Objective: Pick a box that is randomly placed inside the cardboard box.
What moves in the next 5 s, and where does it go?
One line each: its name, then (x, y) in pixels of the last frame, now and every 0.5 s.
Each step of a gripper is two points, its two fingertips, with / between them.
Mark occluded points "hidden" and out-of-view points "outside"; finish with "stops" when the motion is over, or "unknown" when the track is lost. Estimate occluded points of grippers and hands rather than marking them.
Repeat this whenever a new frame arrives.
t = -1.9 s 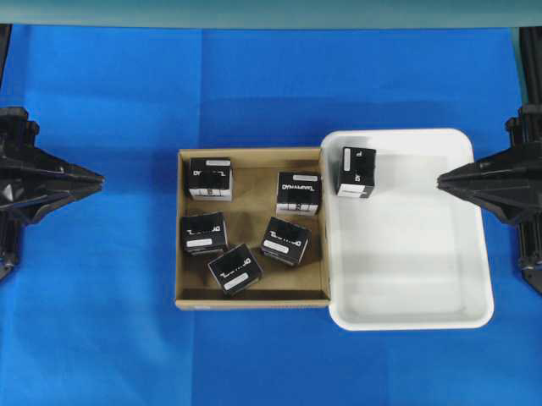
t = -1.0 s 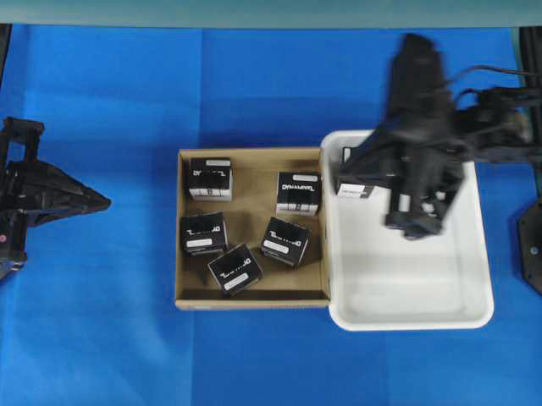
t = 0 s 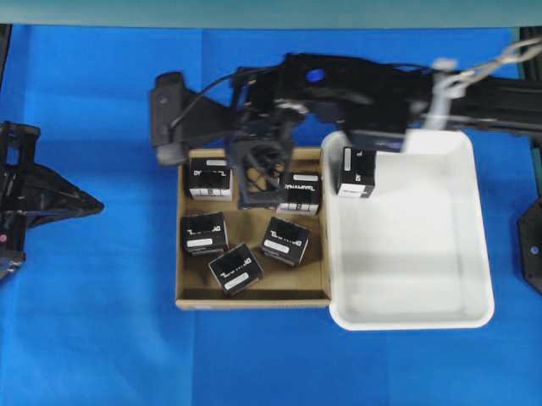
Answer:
robot's right gripper: (234, 165)/(234, 163) (217, 172)/(216, 165) (206, 205)/(198, 149) (211, 211)/(202, 158) (214, 204)/(207, 152) (217, 221)/(210, 168) (214, 218)/(212, 164) (216, 205)/(214, 151) (219, 210)/(217, 157) (214, 215)/(216, 163) (210, 218)/(212, 166)

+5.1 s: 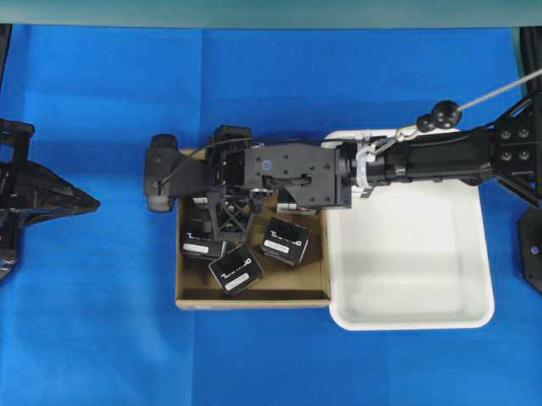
black Dynamixel box with white band: (213, 184) (212, 186) (243, 147) (275, 108) (380, 143) (405, 174) (406, 180) (404, 180) (403, 179) stops
robot's right gripper: (211, 221)/(212, 169) (206, 220)/(208, 174) (210, 206)/(211, 170) (273, 125)/(282, 81) (380, 152)/(389, 112) (401, 195)/(405, 158) (401, 201)/(406, 166) (400, 202)/(403, 169) (398, 199)/(401, 166) (395, 203)/(402, 154) (395, 202)/(403, 151)

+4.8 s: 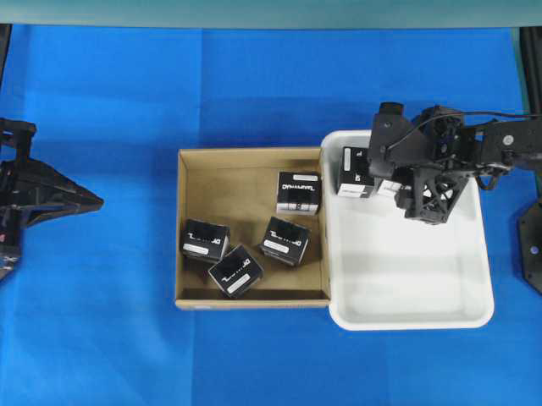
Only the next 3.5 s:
robot's right gripper: (395, 202)/(402, 151) (390, 192)/(399, 141) (398, 153)/(415, 94) (453, 134)/(475, 67) (474, 132)/(498, 64) stops

